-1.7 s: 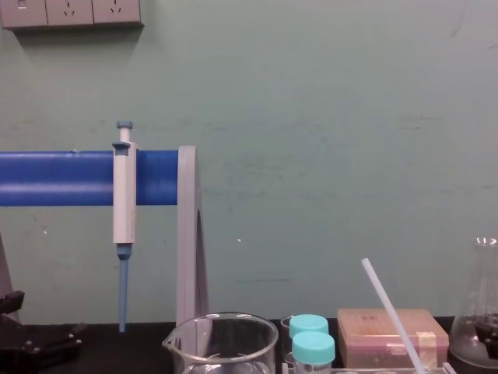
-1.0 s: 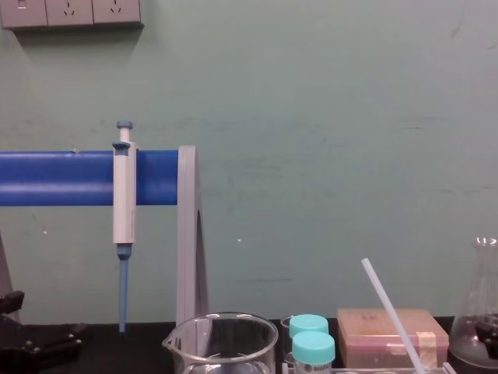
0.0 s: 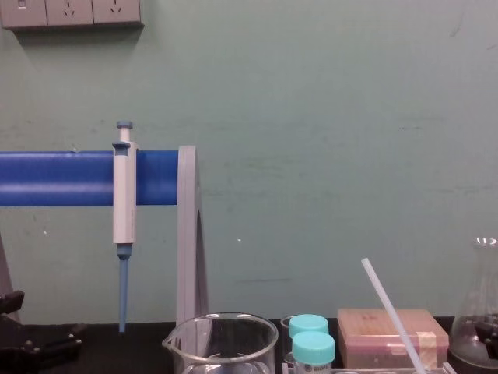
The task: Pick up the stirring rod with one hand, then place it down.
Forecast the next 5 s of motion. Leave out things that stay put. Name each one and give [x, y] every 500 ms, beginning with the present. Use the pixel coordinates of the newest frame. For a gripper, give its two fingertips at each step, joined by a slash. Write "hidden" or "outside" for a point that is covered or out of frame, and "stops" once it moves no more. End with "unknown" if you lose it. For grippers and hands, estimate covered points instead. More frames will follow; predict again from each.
white translucent stirring rod: [395, 319] [395, 319] [395, 319] [395, 319] [395, 319] [395, 319] [395, 319] [395, 319] [397, 316] [408, 298] [422, 275]
right black gripper: [479, 330]/[496, 321] [462, 303]/[495, 292] [445, 275]/[493, 262] [411, 289]/[460, 273] [374, 313]/[419, 293] [360, 321]/[405, 300] [362, 320]/[401, 301] [371, 315]/[393, 303] [385, 305]/[393, 300] [393, 273]/[402, 268] [407, 234]/[418, 229]

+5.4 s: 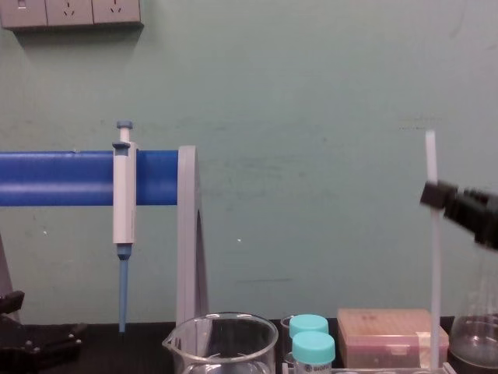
white translucent stirring rod: [436, 250] [445, 179] [445, 165] [444, 169] [444, 172] [441, 172] [441, 174] [439, 176] stops
right black gripper: [426, 194]/[439, 190] [438, 123]/[451, 121] [439, 109]/[451, 107] [438, 113]/[451, 111] [437, 116]/[450, 113] [435, 118]/[447, 115] [434, 118]/[446, 116] stops

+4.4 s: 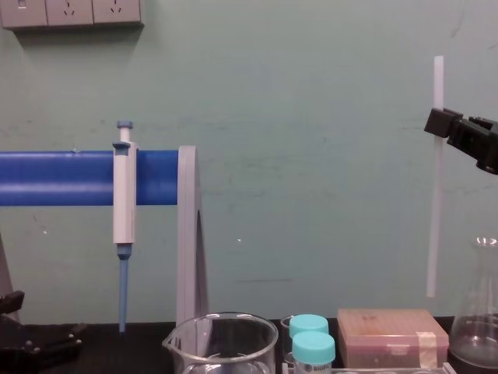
white translucent stirring rod: [437, 177] [438, 177] [438, 177] [438, 177] [436, 179] [438, 192] [444, 219] [446, 252] [436, 272] [428, 291] [425, 302]
right black gripper: [430, 122]/[444, 118] [431, 121]/[444, 118] [432, 121]/[445, 118] [432, 121]/[445, 118] [430, 124]/[443, 120] [430, 136]/[443, 132] [435, 161]/[449, 157] [435, 198]/[448, 193] [426, 230]/[437, 224] [418, 267]/[429, 261] [415, 288]/[426, 282]

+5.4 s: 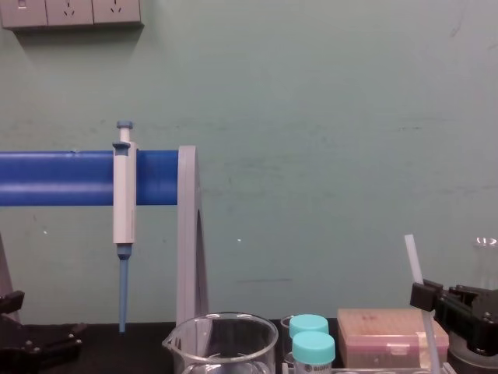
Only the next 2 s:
white translucent stirring rod: [425, 306] [415, 305] [385, 321] stops
right black gripper: [416, 295]/[426, 289] [406, 295]/[423, 284] [396, 299]/[430, 280] [435, 313]/[451, 298] [473, 328]/[472, 315]

